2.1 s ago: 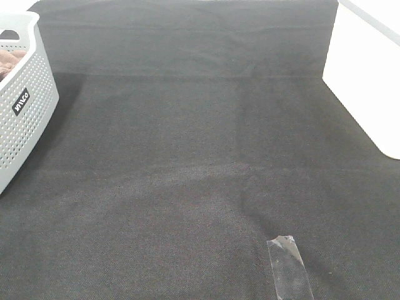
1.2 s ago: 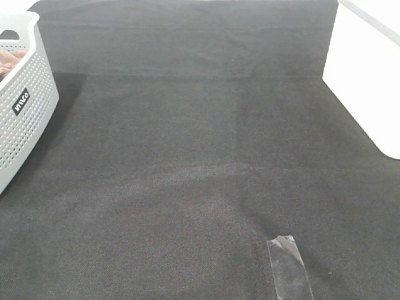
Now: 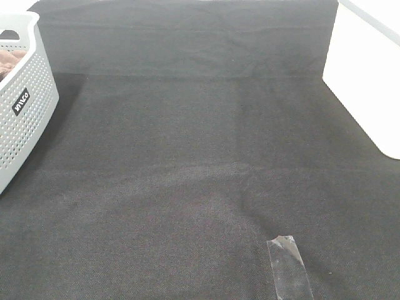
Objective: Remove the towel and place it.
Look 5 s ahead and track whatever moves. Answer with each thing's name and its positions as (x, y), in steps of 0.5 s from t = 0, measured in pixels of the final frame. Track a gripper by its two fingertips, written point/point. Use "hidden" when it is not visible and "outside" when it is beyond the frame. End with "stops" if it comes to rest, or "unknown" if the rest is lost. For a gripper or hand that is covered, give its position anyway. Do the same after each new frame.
brown towel: (9, 62) (9, 62) (9, 62) (9, 62) (9, 62) (9, 62) (9, 62) (9, 62) (9, 62) (9, 62) (18, 59)

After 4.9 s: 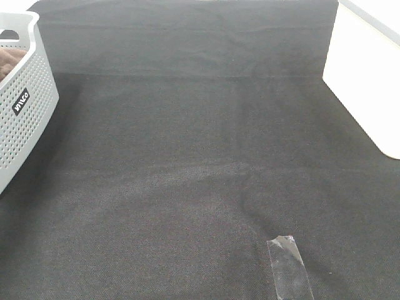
brown towel: (9, 61) (44, 51) (80, 41) (97, 51) (104, 51) (114, 51) (114, 51) (116, 55) (118, 59) (96, 48) (157, 56)
right gripper: outside outside (351, 126)/(355, 142) (258, 71)/(262, 90) (221, 65)/(224, 83) (159, 79)/(162, 92) (147, 70)/(150, 86) (157, 70)/(160, 84) (170, 70)/(173, 83) (186, 52)/(189, 60) outside

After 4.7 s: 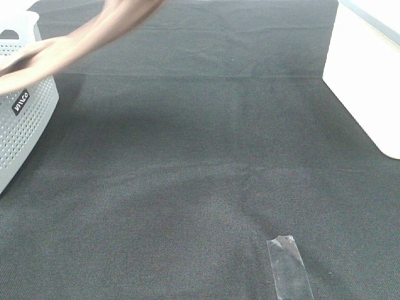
brown towel: (70, 45) (234, 66) (203, 55) (181, 57) (178, 55) (188, 46) (197, 43) (204, 48) (196, 52) (188, 57) (182, 68)

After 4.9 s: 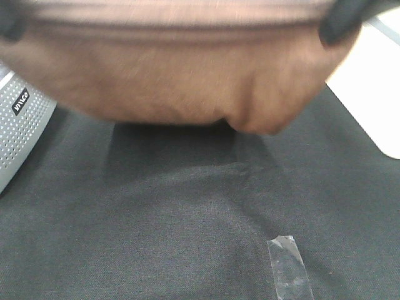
brown towel: (181, 61) (188, 110) (191, 156) (191, 201) (190, 216) stops
left gripper: (14, 37)/(21, 29) outside outside (1, 298)/(5, 292) (3, 298)/(7, 292) outside outside outside outside outside (47, 170)/(102, 184)
right gripper: (321, 34)/(327, 43) (356, 90)/(363, 102) (372, 164)/(380, 178) (379, 247)/(388, 264) (376, 288)/(383, 296) outside outside outside outside outside (301, 119)/(350, 124)

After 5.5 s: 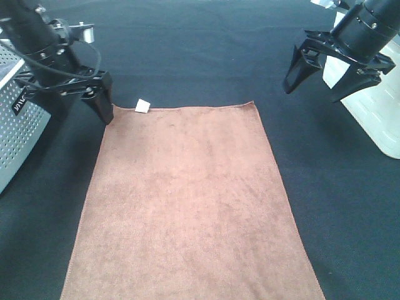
brown towel: (189, 214) (189, 214) (189, 214) (189, 214) (189, 214) (189, 214) (189, 214) (189, 212) (189, 202) (189, 190) (189, 190)
left gripper: (55, 115)/(108, 122) (72, 122)/(114, 124) (79, 131)/(117, 130) (90, 128)/(127, 123) (108, 125)/(141, 121) (116, 126)/(138, 122) (122, 127)/(129, 125) (122, 122)/(125, 120) (122, 98)/(126, 96) (124, 72)/(128, 69) (125, 72)/(128, 69)
right gripper: (288, 91)/(334, 101) (266, 99)/(306, 108) (252, 112)/(288, 119) (244, 112)/(279, 119) (225, 111)/(261, 112) (226, 112)/(251, 112) (236, 114)/(244, 113) (238, 112)/(242, 111) (238, 89)/(242, 89) (240, 62)/(244, 64) (242, 62)/(246, 63)

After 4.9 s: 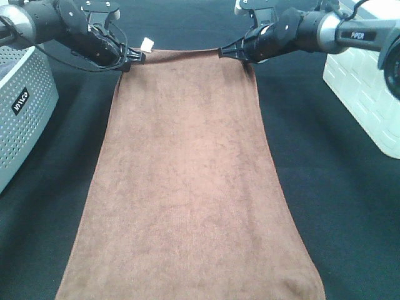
brown towel: (189, 189) (188, 194) (188, 198) stops
left gripper: (124, 71)/(128, 67) (128, 78)/(131, 75) (131, 85)/(135, 82) (132, 89)/(136, 86) (132, 89)/(136, 86) (132, 89)/(136, 86) (132, 82)/(138, 78) (128, 58)/(137, 51) (115, 34)/(120, 29) outside outside
right gripper: (242, 61)/(246, 62) (241, 70)/(245, 72) (240, 78)/(245, 79) (240, 80)/(245, 82) (238, 86)/(244, 87) (246, 85)/(252, 87) (248, 67)/(256, 71) (249, 18)/(265, 26) (255, 5)/(284, 6) outside outside

